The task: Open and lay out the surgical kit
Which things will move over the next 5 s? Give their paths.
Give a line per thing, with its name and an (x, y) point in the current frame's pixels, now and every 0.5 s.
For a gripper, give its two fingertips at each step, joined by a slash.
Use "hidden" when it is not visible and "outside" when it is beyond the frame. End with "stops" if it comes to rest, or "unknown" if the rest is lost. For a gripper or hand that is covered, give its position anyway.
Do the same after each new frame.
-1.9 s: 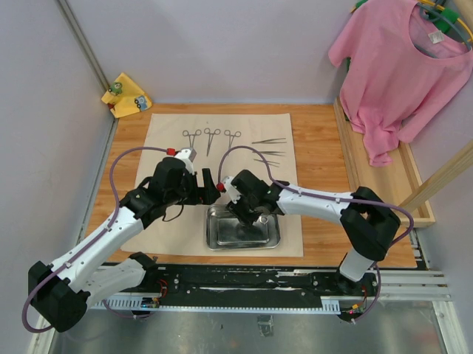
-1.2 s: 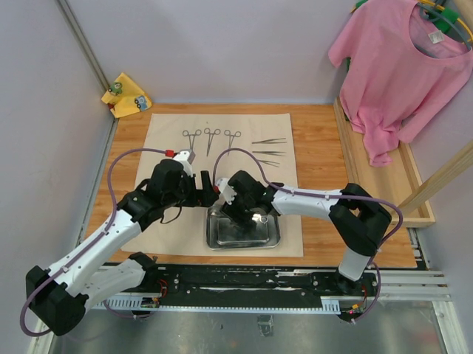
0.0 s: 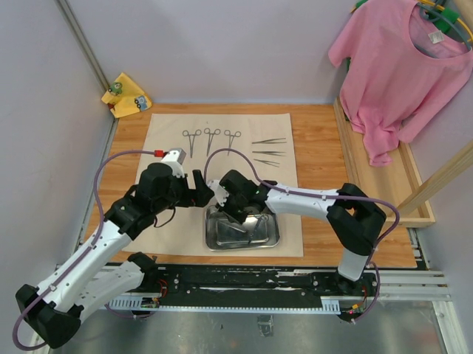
steel surgical scissors: (256, 226) (256, 226) (256, 226) (256, 226) (256, 227) (254, 227) (252, 228) (253, 225) (257, 222) (261, 219) (262, 218)
robot's left gripper: (191, 191)/(213, 192) (194, 181)/(216, 184) (187, 180)/(210, 180) (185, 176)/(208, 177) (185, 176)/(206, 179) (186, 176)/(207, 181) (186, 176)/(207, 181) (186, 177)/(208, 182) (187, 178)/(208, 183) (188, 181)/(210, 185) (194, 194)/(212, 197)
robot's right gripper: (229, 221)/(230, 221) (232, 222)/(245, 200) (243, 224)/(261, 206) (242, 218)/(262, 215) (246, 224)/(260, 227) (252, 228)/(264, 231) (252, 227)/(253, 228) (254, 224)/(254, 224) (253, 219)/(255, 219) (261, 211)/(271, 213) (260, 209)/(269, 210)

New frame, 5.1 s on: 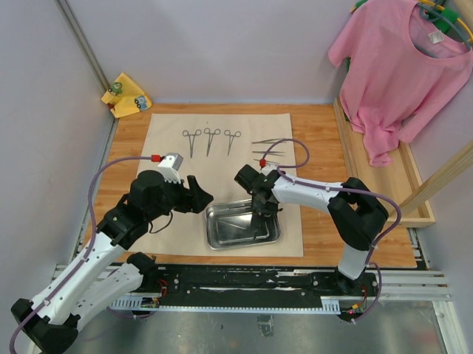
steel surgical scissors: (262, 218) (262, 217) (254, 214) (252, 213) (252, 212) (252, 212) (251, 220) (250, 224) stops
thin steel scalpel handle: (232, 224) (232, 223) (233, 212) (232, 210) (231, 209) hidden hidden hidden hidden hidden hidden
robot's left gripper: (196, 194)/(213, 197) (202, 201)/(217, 203) (210, 210)/(223, 212) (209, 210)/(223, 211) (203, 204)/(219, 204) (198, 201)/(215, 200) (198, 201)/(214, 199) (198, 201)/(214, 199) (204, 204)/(221, 203) (221, 210)/(237, 209) (230, 213)/(242, 211)
robot's right gripper: (260, 209)/(269, 210) (258, 208)/(262, 208) (253, 205)/(253, 205) (249, 205)/(258, 205) (240, 209)/(249, 203) (232, 215)/(240, 206) (232, 214)/(235, 212) (235, 211)/(236, 210) (235, 198)/(237, 196) (253, 216)/(257, 213) (252, 229)/(258, 224)

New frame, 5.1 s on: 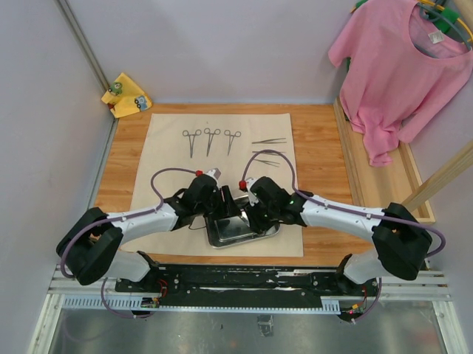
steel surgical scissors: (251, 224) (250, 223) (249, 223) (254, 220) (258, 217) (259, 217) (259, 217) (261, 217) (263, 219) (263, 219) (260, 210)
robot's left gripper: (230, 215)/(241, 212) (232, 215)/(242, 212) (236, 211)/(245, 208) (233, 211)/(242, 208) (234, 210)/(243, 207) (242, 207)/(243, 207) (241, 201)/(241, 201) (237, 195)/(237, 195) (233, 193)/(233, 193) stops
robot's right gripper: (251, 228)/(257, 224) (249, 231)/(254, 227) (246, 223)/(247, 222) (250, 220)/(250, 220) (251, 217)/(255, 214) (256, 216)/(263, 210) (258, 216)/(268, 208) (254, 221)/(265, 213) (261, 225)/(269, 220) (267, 225)/(268, 225) (262, 211)/(262, 210)

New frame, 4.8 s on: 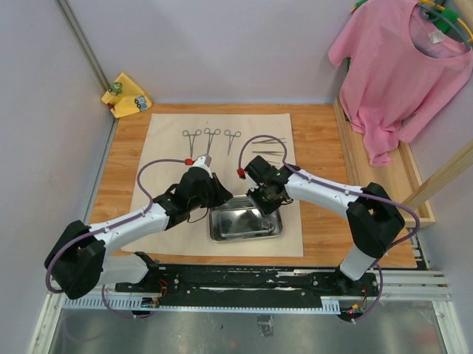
steel surgical scissors: (262, 214) (255, 203) (250, 193) (259, 202) (257, 217) (256, 228) (256, 229) (256, 228) (255, 224) (250, 197) (211, 139)
robot's left gripper: (231, 195)/(231, 195) (231, 195)/(237, 194) (223, 189)/(233, 186) (221, 193)/(232, 192) (231, 210)/(238, 207) (233, 218)/(237, 216) (234, 220)/(236, 218) (236, 219)/(236, 219) (235, 214)/(235, 214) (232, 191)/(232, 191) (198, 145)/(198, 145)
robot's right gripper: (264, 216)/(265, 215) (260, 208)/(260, 208) (253, 199)/(253, 198) (264, 208)/(264, 207) (262, 224)/(263, 224) (261, 233)/(261, 232) (260, 234)/(261, 233) (260, 234)/(261, 233) (259, 233)/(263, 224) (283, 200)/(293, 192) (289, 198)/(299, 191)

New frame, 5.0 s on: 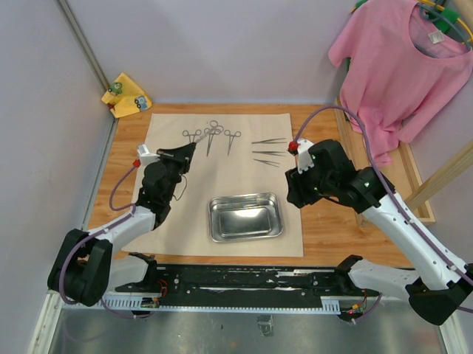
steel surgical scissors: (207, 134) (189, 137) (172, 139) (170, 139) (172, 140) (171, 139) (171, 139) (171, 141) (176, 139) stops
robot's left gripper: (194, 143)/(194, 143) (164, 150)/(164, 150) (162, 150)/(162, 149) (166, 148)/(166, 148) (167, 149)/(167, 149) (165, 149)/(165, 149) (165, 150)/(164, 146) (167, 155)/(165, 150) (176, 153)/(174, 146) (178, 159)/(174, 145) (177, 171)/(175, 156)
robot's right gripper: (289, 198)/(299, 192) (284, 201)/(294, 196) (278, 202)/(286, 198) (275, 204)/(281, 201) (273, 205)/(280, 202) (273, 206)/(279, 203) (272, 206)/(278, 203) (271, 206)/(277, 203) (272, 206)/(278, 203) (272, 209)/(278, 206) (271, 211)/(278, 207)

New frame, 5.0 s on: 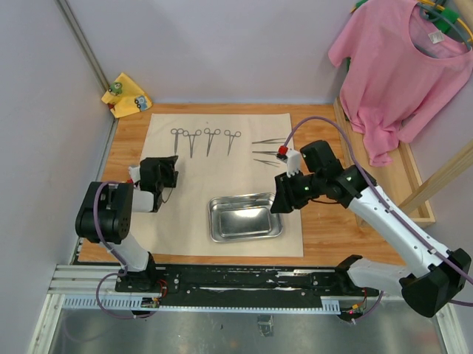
robot's left gripper: (177, 171)/(176, 156) (212, 170)/(225, 159) (203, 194)/(224, 189) (198, 200)/(219, 195) (190, 202)/(212, 196) (188, 202)/(210, 196) (191, 202)/(212, 196) (193, 202)/(212, 197) (195, 212)/(210, 209) (195, 215)/(209, 211) (197, 223)/(206, 220)
robot's right gripper: (271, 211)/(278, 207) (274, 210)/(285, 204) (266, 209)/(280, 202) (246, 213)/(256, 205) (235, 215)/(244, 205) (231, 213)/(239, 204) (233, 214)/(237, 210) (238, 215)/(245, 208) (246, 202)/(256, 192) (234, 211)/(240, 205) (236, 204)/(242, 201)

